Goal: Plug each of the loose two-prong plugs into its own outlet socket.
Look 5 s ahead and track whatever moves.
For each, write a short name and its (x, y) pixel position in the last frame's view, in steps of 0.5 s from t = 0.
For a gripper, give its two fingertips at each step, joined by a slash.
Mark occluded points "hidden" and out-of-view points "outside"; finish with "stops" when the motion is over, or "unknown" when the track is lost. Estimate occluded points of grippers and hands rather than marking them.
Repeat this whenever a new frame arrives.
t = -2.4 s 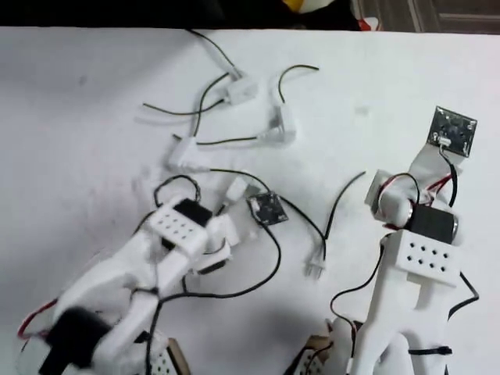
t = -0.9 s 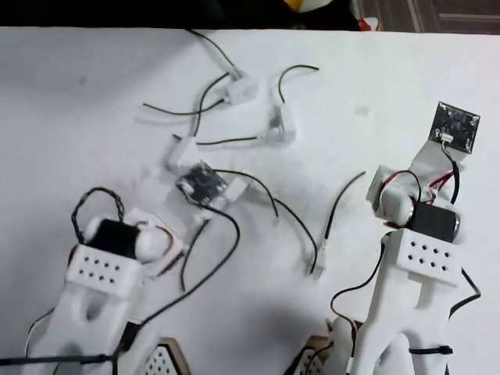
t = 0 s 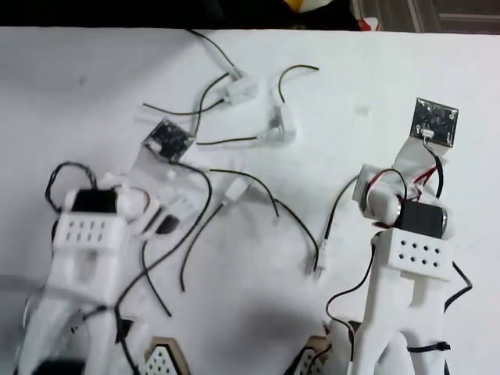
white outlet socket with black cord: (180, 209) (182, 209) hidden hidden hidden (227, 234) stops
white two-prong plug with black cord: (320, 259) (320, 259) (320, 259) (320, 259) (320, 259) (320, 259) (320, 259) (322, 258) (328, 248) (335, 209) (332, 203)
left gripper: (177, 221)/(166, 204) (187, 227)/(170, 202) (206, 233)/(190, 210) (225, 239)/(209, 218) (231, 234)/(216, 215) (193, 225)/(177, 210) (148, 236)/(130, 225) (147, 242)/(129, 232) stops
right gripper: (375, 219)/(388, 221) (375, 219)/(388, 221) (375, 219)/(388, 221) (375, 219)/(388, 221) (375, 219)/(388, 221) (356, 218)/(370, 219) (319, 221)/(337, 220) (309, 233)/(330, 230) (317, 234)/(336, 230) (330, 201)/(341, 201) (327, 196)/(338, 196)

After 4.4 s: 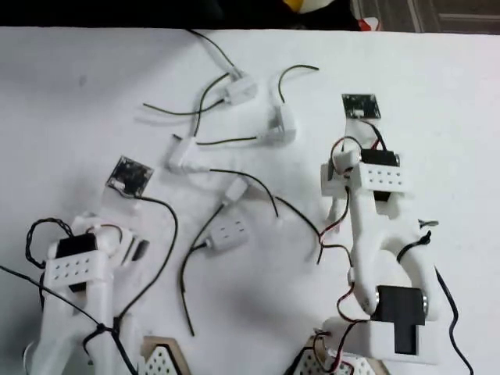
white two-prong plug with black cord: (336, 210) (333, 202) (331, 204) (330, 205) (329, 209) (317, 213) (305, 217) (276, 219) (242, 220) (222, 221) hidden
left gripper: (148, 243)/(130, 233) (148, 243)/(130, 233) (146, 243)/(129, 233) (145, 243)/(127, 233) (145, 243)/(127, 233) (146, 243)/(128, 233) (146, 244)/(128, 234) (165, 226)/(139, 213) (188, 203)/(152, 187) (217, 207)/(179, 181) (203, 219)/(170, 198)
right gripper: (330, 202)/(341, 202) (327, 195)/(338, 195) (325, 198)/(336, 197) (323, 200)/(334, 199) (322, 204)/(334, 202) (309, 206)/(320, 203) (296, 207)/(307, 204) (266, 212)/(278, 208) (233, 218)/(244, 211) (218, 226)/(227, 218) (227, 231)/(236, 223)

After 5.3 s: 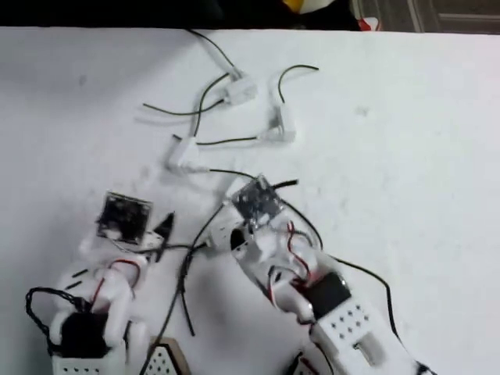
white outlet socket with black cord: (227, 234) (227, 234) (227, 233) (225, 234) (223, 235) (223, 235) (223, 237) (227, 241) (227, 244) stops
white two-prong plug with black cord: (237, 227) (236, 223) (247, 219) (238, 218) (234, 219) (235, 219) (236, 221) (238, 227) (236, 230) stops
left gripper: (173, 212)/(141, 205) (142, 239)/(122, 231) stops
right gripper: (233, 231)/(241, 224) (229, 227)/(239, 220) (241, 219)/(251, 213) (232, 219)/(242, 213) (227, 221)/(238, 215) (228, 220)/(238, 213) (229, 222)/(239, 216) (231, 231)/(242, 223) (231, 232)/(240, 225) (233, 234)/(243, 227) (243, 239)/(252, 233)

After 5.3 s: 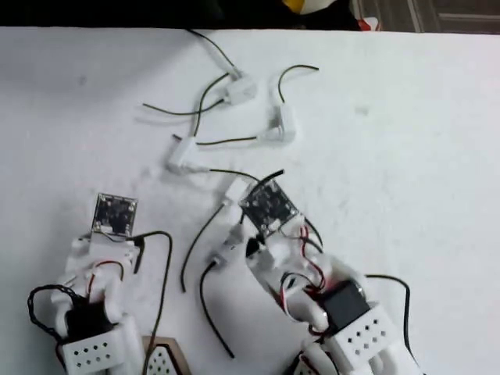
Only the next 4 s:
white outlet socket with black cord: (230, 248) (226, 243) (214, 228) (208, 194) (205, 174) stops
white two-prong plug with black cord: (237, 234) hidden hidden hidden (218, 172) stops
white outlet socket with dark cord: (237, 189) (237, 189) (237, 189) hidden (241, 164) stops
white two-prong plug with dark cord: hidden hidden (261, 193) hidden hidden (254, 184) stops
left gripper: (144, 238)/(123, 230) (144, 238)/(123, 230) (144, 238)/(123, 230) (144, 238)/(123, 230) (144, 238)/(123, 230) (145, 223)/(108, 219) (162, 229)/(122, 225) (165, 244)/(135, 239) (162, 259)/(145, 255)
right gripper: (248, 242)/(257, 236) (235, 244)/(244, 237) (220, 235)/(228, 228) (220, 208)/(229, 201) (230, 199)/(241, 193) (272, 207)/(282, 205) (285, 217)/(295, 216) (288, 238)/(298, 236) (290, 260)/(300, 258)

